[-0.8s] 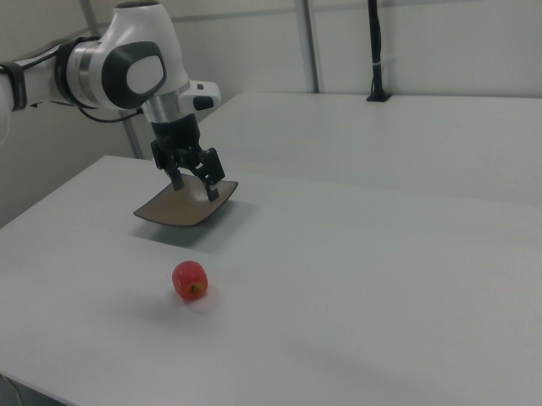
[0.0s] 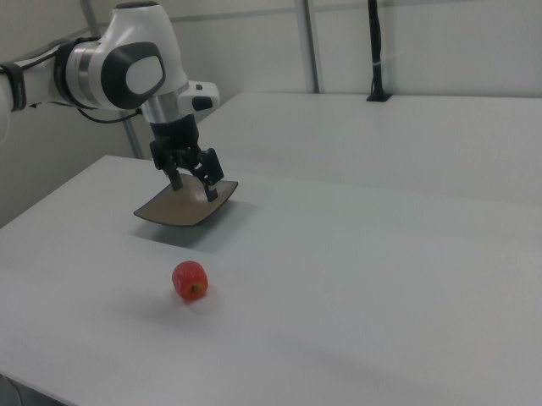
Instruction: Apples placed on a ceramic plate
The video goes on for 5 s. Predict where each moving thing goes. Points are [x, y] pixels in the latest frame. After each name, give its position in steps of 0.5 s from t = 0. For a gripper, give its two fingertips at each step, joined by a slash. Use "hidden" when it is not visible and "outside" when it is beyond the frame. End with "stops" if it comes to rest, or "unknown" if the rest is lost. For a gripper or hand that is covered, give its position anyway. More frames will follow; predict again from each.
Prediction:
red apple: [190, 281] [190, 281] [190, 281] [190, 281] [190, 281] [190, 281] [190, 281] [190, 281] [190, 281] [193, 275] [191, 242]
gripper: [213, 199]/[181, 190] [208, 201]/[176, 192] [198, 215]/[166, 206] [197, 219]/[165, 210] [197, 219]/[165, 210] [194, 224]/[157, 222] [205, 245]/[166, 252] [208, 261]/[168, 272] [207, 268]/[170, 280] [204, 273]/[177, 281] [208, 240]/[183, 248]

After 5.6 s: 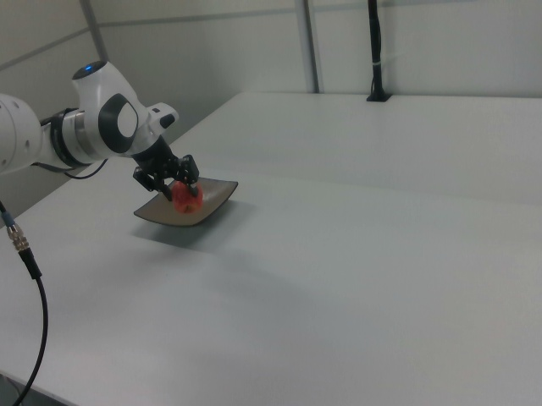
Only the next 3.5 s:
red apple: [187, 196] [188, 194] [189, 192] [187, 195] [185, 200] [182, 205] stops
gripper: [196, 194]/[174, 199] [191, 196]/[172, 195] [196, 195]/[169, 194] [191, 211]/[166, 208] [166, 218]/[136, 220] [187, 191]/[158, 187] [207, 197]/[177, 189] [208, 206]/[177, 197]

